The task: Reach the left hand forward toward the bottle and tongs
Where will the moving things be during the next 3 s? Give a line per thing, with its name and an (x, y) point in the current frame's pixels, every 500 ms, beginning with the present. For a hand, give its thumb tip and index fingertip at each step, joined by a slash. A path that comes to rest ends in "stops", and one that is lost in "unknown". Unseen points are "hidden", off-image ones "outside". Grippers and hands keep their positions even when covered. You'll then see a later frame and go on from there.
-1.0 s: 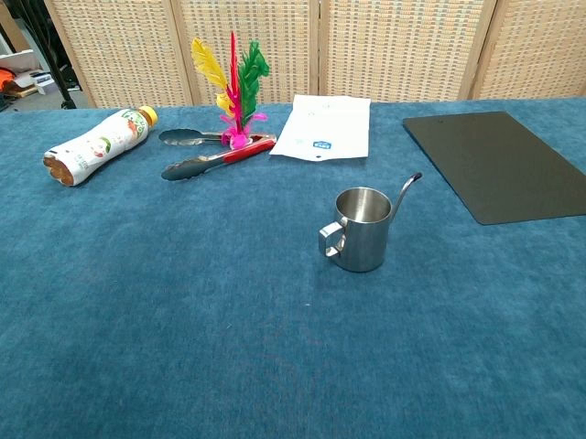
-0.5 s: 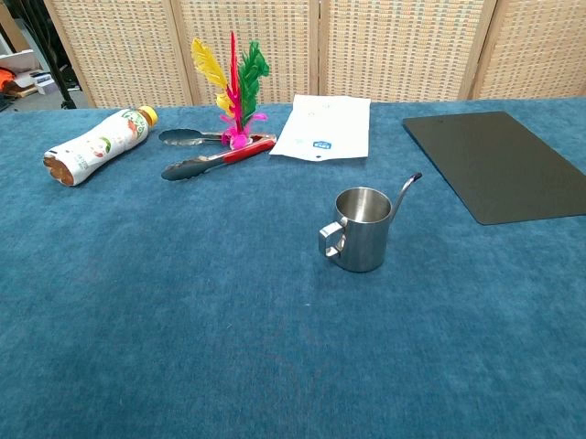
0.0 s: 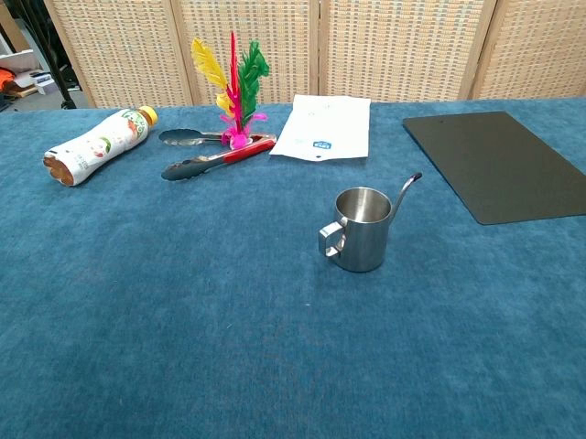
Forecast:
left robot hand: outside outside (23, 103)/(65, 39) (75, 111)/(113, 64) (134, 114)/(166, 76) (163, 113)/(192, 77) (184, 115)/(210, 81)

